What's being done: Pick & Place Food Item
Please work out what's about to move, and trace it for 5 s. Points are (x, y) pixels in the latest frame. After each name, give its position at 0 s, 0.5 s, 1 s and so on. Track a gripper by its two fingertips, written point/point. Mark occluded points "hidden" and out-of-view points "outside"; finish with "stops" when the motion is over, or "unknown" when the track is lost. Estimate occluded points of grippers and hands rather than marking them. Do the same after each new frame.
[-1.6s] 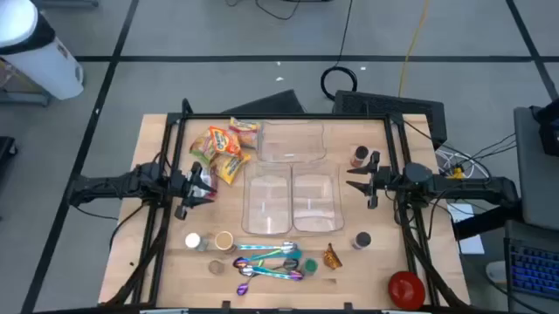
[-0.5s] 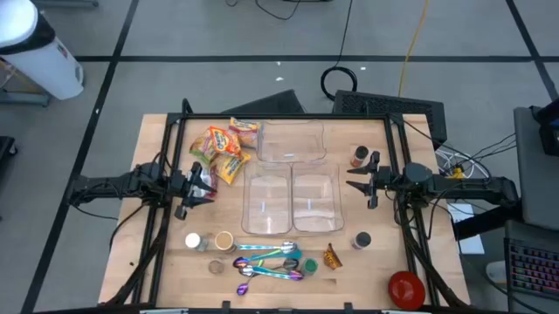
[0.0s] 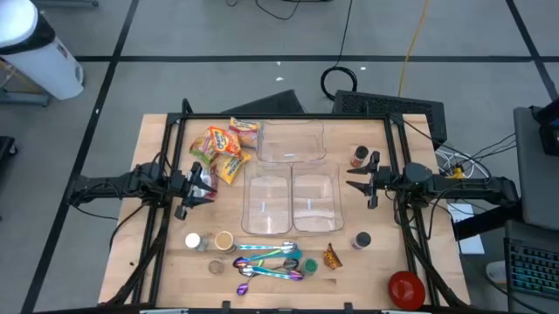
robot's right gripper: (345, 183)/(345, 175) (345, 183)/(345, 175) (345, 183)/(345, 175) (345, 177)/(347, 168) (352, 157)/(357, 150) (349, 167)/(350, 161) (353, 158)/(354, 153) (332, 175)/(335, 161) (352, 155)/(366, 146) (352, 158)/(366, 152) (355, 157)/(363, 153)

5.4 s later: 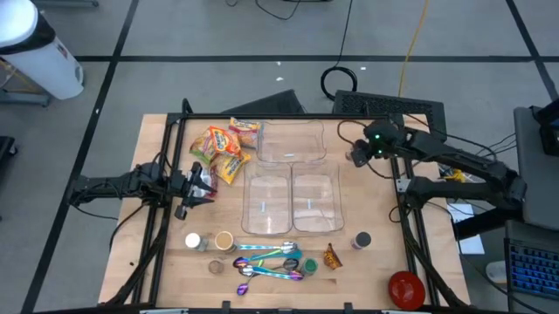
brown spice jar with black lid: (354, 153) (326, 155) (315, 167) (304, 178) stops
robot's right gripper: (354, 150)/(362, 146) (330, 156)/(336, 149) (306, 176)/(311, 167) (303, 180)/(307, 172) (301, 184)/(307, 174) (307, 191)/(314, 176) (352, 221)/(361, 207) (363, 243)/(373, 230) (358, 246)/(369, 232) stops

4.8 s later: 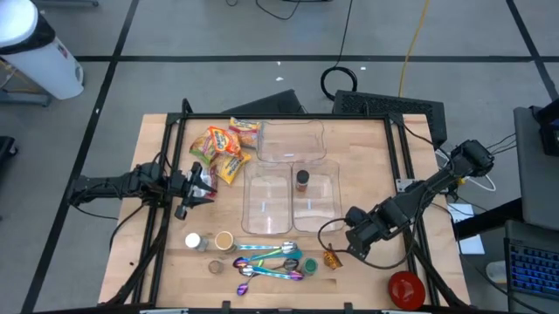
purple-label spice jar: hidden hidden hidden (362, 209) (344, 194) (331, 182) (329, 179) stops
robot's right gripper: (357, 246)/(366, 232) (361, 244)/(368, 234) (368, 239)/(374, 230) (369, 225)/(374, 216) (356, 197)/(359, 185) (331, 186)/(333, 174) (335, 176)/(339, 167) (331, 175)/(334, 166) (330, 180)/(334, 171) stops

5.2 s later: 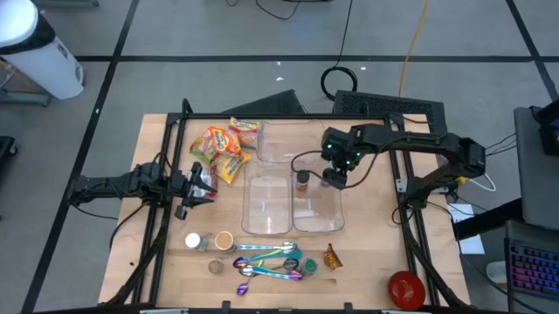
brown and orange packet: (332, 257) (332, 257) (332, 257) (332, 257) (332, 257) (332, 257) (332, 257) (335, 253) (321, 233) (320, 197) (319, 183)
robot's right gripper: (332, 181)/(337, 169) (332, 200)/(332, 186) (344, 251)/(332, 234) (322, 261)/(318, 242) (334, 258)/(341, 243) (334, 262)/(340, 250) (336, 257)/(338, 252) (339, 252)/(339, 252) (333, 234)/(333, 234) (322, 199)/(322, 199) (324, 186)/(324, 186)

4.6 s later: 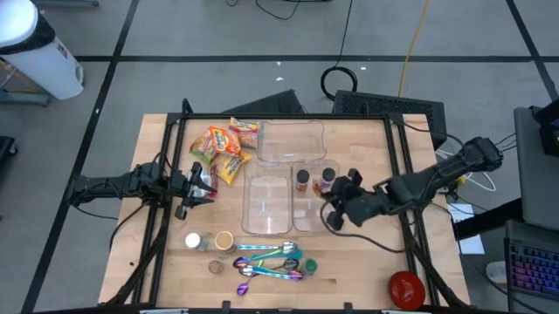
brown and orange packet: (321, 189) (319, 182) (318, 176) (318, 179) stops
robot's right gripper: (322, 195)/(322, 195) (324, 184)/(324, 184) (323, 176)/(323, 175) (321, 179)/(321, 179) (320, 179)/(320, 179) (319, 179)/(320, 178) (318, 178)/(322, 173) (307, 214)/(308, 205) (310, 274)/(305, 265) (305, 276)/(297, 256) (311, 273)/(304, 254)

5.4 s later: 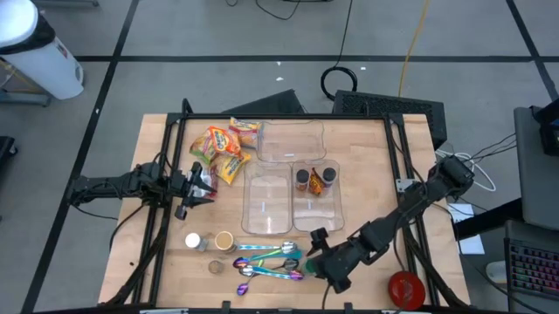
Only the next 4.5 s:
spice jar with green lid: (309, 267) (309, 267) (309, 267) (309, 268) (315, 247) (323, 217) (329, 198) stops
robot's right gripper: (314, 275)/(307, 256) (315, 274)/(308, 256) (312, 274)/(307, 260) (311, 274)/(307, 261) (320, 257)/(315, 242) (325, 219)/(326, 206) (331, 200)/(334, 189) (332, 196)/(335, 186) (331, 199)/(335, 188) (331, 201)/(335, 188)

